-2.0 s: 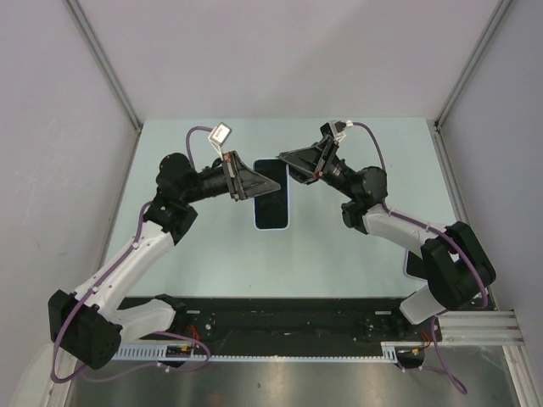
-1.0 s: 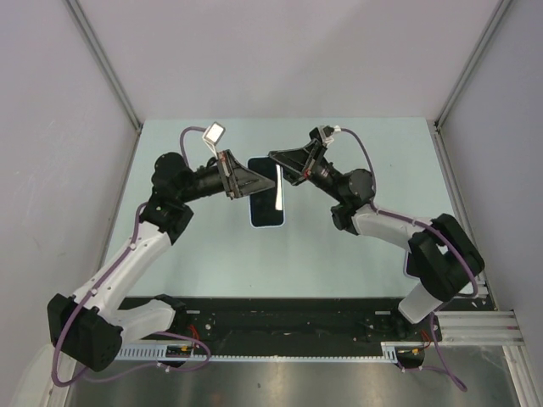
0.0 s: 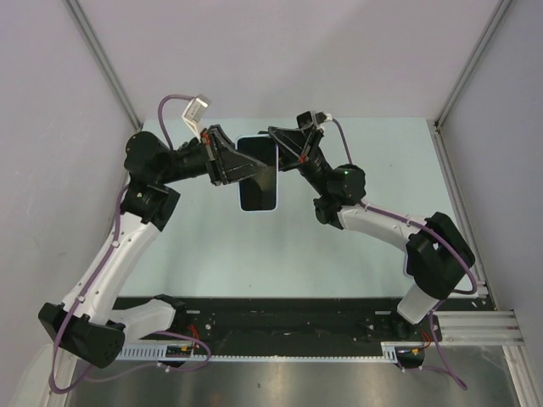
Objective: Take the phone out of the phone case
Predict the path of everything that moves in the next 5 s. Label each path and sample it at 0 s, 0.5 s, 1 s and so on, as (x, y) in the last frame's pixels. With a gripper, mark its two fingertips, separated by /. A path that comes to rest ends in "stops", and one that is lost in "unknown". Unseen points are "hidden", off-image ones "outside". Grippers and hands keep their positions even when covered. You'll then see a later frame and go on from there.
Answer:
blue phone: (257, 173) (256, 176) (252, 187) (256, 191) (259, 192) (261, 199) (268, 212) (287, 228) (312, 225) (322, 242) (322, 251)
light blue phone case: (257, 173) (256, 176) (253, 187) (257, 191) (260, 192) (261, 199) (268, 212) (288, 228) (314, 225) (323, 242) (324, 251)
robot's left gripper: (269, 165)/(269, 166) (268, 168)/(267, 170) (263, 179)/(261, 180) (268, 182)/(267, 183) (271, 184)/(270, 184) (271, 190)/(271, 190) (277, 205)/(277, 204) (281, 199)/(291, 192) (248, 177)/(267, 172) (240, 194)/(261, 187) (240, 197)/(262, 189)
robot's right gripper: (263, 131)/(259, 132) (265, 132)/(260, 134) (264, 140)/(259, 142) (265, 150)/(265, 150) (267, 163)/(269, 164) (265, 176)/(266, 176) (275, 196)/(275, 196) (291, 209)/(292, 210) (328, 203)/(329, 204) (323, 232)/(326, 232) (322, 236)/(326, 235)

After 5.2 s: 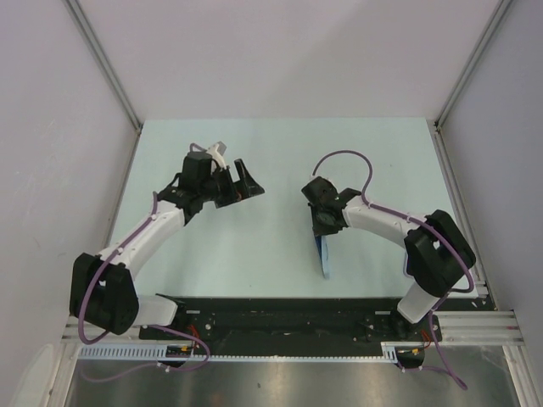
blue phone: (322, 252) (322, 252) (321, 252) (319, 253) (322, 257) (328, 257) (319, 243) (309, 236) stops
light blue phone case: (323, 252) (323, 252) (323, 252) (323, 253) (329, 258) (335, 257) (328, 239) (330, 220) (344, 190) (351, 177) (352, 179)
robot's left gripper: (241, 198)/(263, 190) (278, 231)/(297, 224) (300, 253)/(307, 251) (303, 254)/(308, 251) (302, 253)/(307, 250) (291, 244)/(297, 241) (276, 229)/(281, 225) (272, 224)/(278, 221) (246, 201)/(253, 196) (240, 198)/(247, 194) (235, 201)/(250, 193)
robot's right gripper: (320, 237)/(324, 237) (321, 238)/(326, 237) (320, 238)/(327, 238) (319, 240)/(327, 240) (324, 244)/(327, 244) (345, 245)/(347, 245) (332, 222)/(334, 222) (332, 198)/(334, 198) (349, 161)/(351, 162) (353, 161)/(354, 162) (362, 152)/(385, 163)

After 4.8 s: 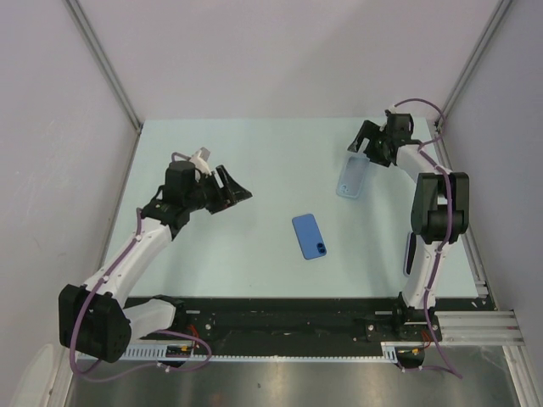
purple phone with black screen: (419, 255) (419, 255) (417, 255) (410, 253) (397, 250) (385, 249) (366, 245) (348, 241) (341, 239) (338, 238) (330, 229)
lilac phone case: (419, 255) (419, 255) (417, 255) (410, 253) (397, 250) (385, 249) (366, 245) (348, 241) (341, 239) (338, 238) (330, 229)
robot's left gripper: (236, 201)/(250, 194) (233, 201)/(251, 193) (231, 210)/(250, 204) (230, 213)/(250, 207) (231, 213)/(250, 207) (233, 211)/(252, 205) (252, 219)/(269, 212) (313, 246)/(330, 245) (328, 247)/(341, 246) (338, 242)/(338, 242) (326, 239)/(327, 239)
robot's right gripper: (351, 149)/(372, 159) (406, 182)/(431, 199) (419, 229)/(438, 253) (405, 234)/(425, 256) (387, 234)/(410, 253) (375, 239)/(399, 252) (367, 236)/(387, 249) (338, 231)/(354, 245) (332, 227)/(347, 243) (333, 226)/(347, 242) (359, 201)/(369, 219)

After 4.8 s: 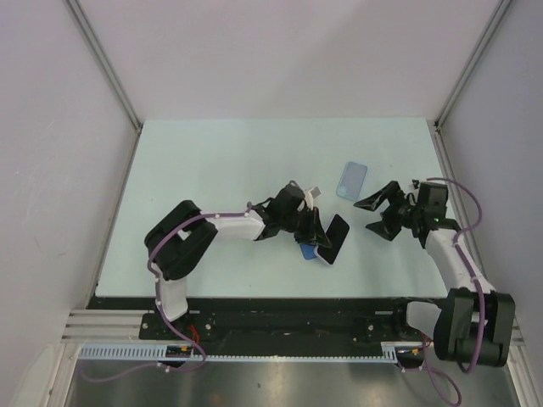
purple phone with black screen: (333, 239) (325, 207) (323, 192) (320, 191) (317, 190) (316, 191) (314, 193) (307, 190) (302, 181) (299, 166) (299, 151)
lilac phone case: (333, 239) (325, 207) (323, 192) (320, 191) (317, 190) (316, 191) (314, 193) (307, 190) (302, 181) (299, 166) (299, 151)
robot's left gripper: (329, 244)/(330, 244) (322, 210)/(323, 209) (321, 201)/(322, 200) (318, 203)/(318, 203) (316, 200)/(317, 199) (316, 199)/(316, 198) (312, 202)/(312, 202) (304, 201)/(304, 200) (300, 191)/(300, 191) (300, 182)/(300, 182) (299, 164)/(298, 164)
robot's right gripper: (355, 205)/(366, 225) (345, 207)/(353, 218) (336, 183)/(339, 192) (329, 169)/(328, 173) (324, 162)/(323, 165) (325, 158)/(322, 162) (321, 161)/(321, 161) (313, 157)/(311, 159) (307, 140)/(305, 142) (308, 128)/(306, 130) (305, 102)/(302, 104)

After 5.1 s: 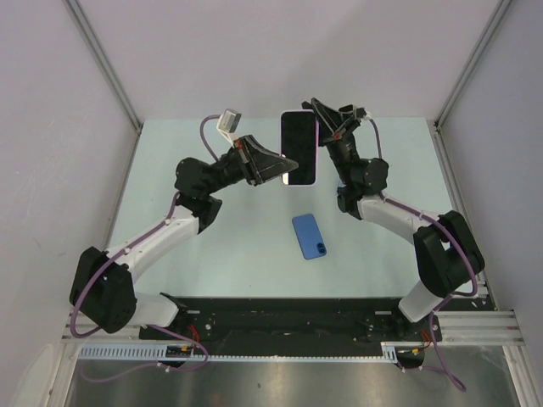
purple phone with black screen: (299, 148) (300, 148) (295, 155) (296, 176) (294, 183) (292, 184) (288, 183) (278, 190) stops
lilac phone case: (299, 148) (300, 148) (295, 155) (296, 176) (294, 183) (292, 184) (288, 183) (278, 191) stops
robot's left gripper: (299, 163)/(299, 163) (298, 163)/(297, 164) (292, 171)/(292, 171) (293, 186)/(293, 185) (289, 192)/(289, 192) (288, 192)/(288, 192) (285, 191)/(285, 191) (280, 181)/(284, 176) (257, 167)/(272, 159) (252, 185)/(272, 178) (238, 200)/(256, 190)
robot's right gripper: (306, 101)/(303, 102) (312, 99)/(308, 100) (304, 108)/(300, 110) (305, 142)/(303, 143) (302, 161)/(297, 166) (298, 167)/(295, 171) (293, 169)/(291, 173) (284, 185)/(284, 187) (284, 176)/(285, 176) stops

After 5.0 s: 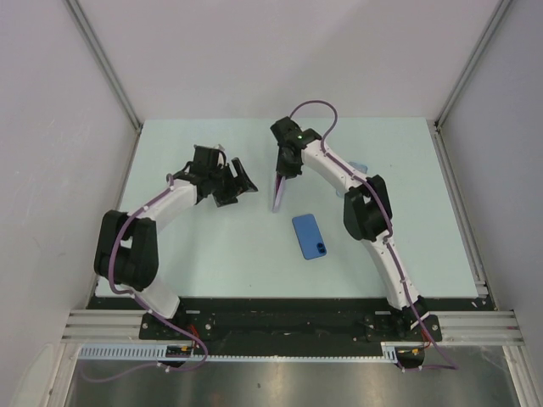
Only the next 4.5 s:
robot's left gripper: (238, 200)/(256, 189) (241, 200)/(258, 189) (247, 201)/(264, 191) (253, 193)/(268, 183) (251, 188)/(262, 175) (256, 166)/(267, 153) (260, 181)/(269, 172) (265, 176)/(267, 174) (263, 178)/(265, 176) (262, 179)/(264, 178)
robot's right gripper: (283, 179)/(286, 179) (282, 180)/(286, 180) (283, 181)/(288, 182) (273, 181)/(276, 181) stops

